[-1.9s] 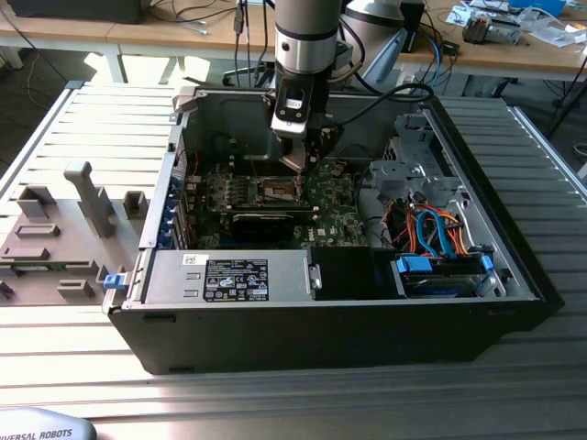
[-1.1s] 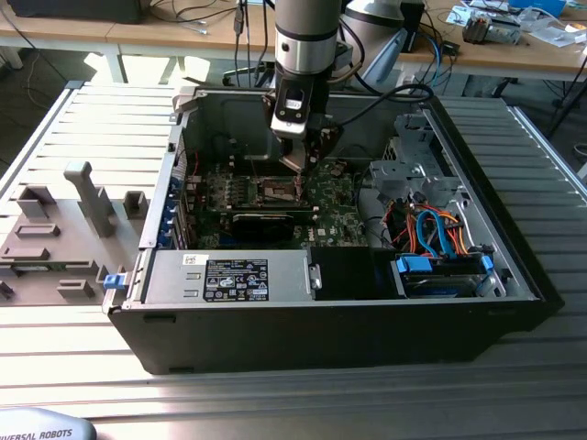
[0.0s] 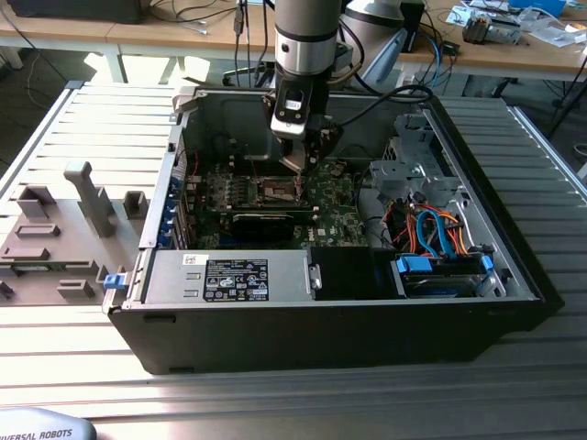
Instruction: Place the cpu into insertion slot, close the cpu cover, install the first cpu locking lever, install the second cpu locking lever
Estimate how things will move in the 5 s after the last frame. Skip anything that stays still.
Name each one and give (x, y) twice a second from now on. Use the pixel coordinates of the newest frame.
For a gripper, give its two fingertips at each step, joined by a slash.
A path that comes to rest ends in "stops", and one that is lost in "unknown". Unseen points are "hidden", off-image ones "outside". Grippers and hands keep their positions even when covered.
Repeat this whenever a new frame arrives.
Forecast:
silver CPU chip: (294, 160) (294, 160) (294, 160) (294, 160) (294, 160) (291, 160) (287, 160) (284, 160) (280, 160) stops
gripper: (308, 169)/(289, 157) (308, 170)/(289, 157) (308, 170)/(289, 157) (308, 170)/(289, 158) (307, 170)/(288, 158) (305, 170)/(286, 157) (301, 169)/(282, 157) (294, 169)/(275, 157) stops

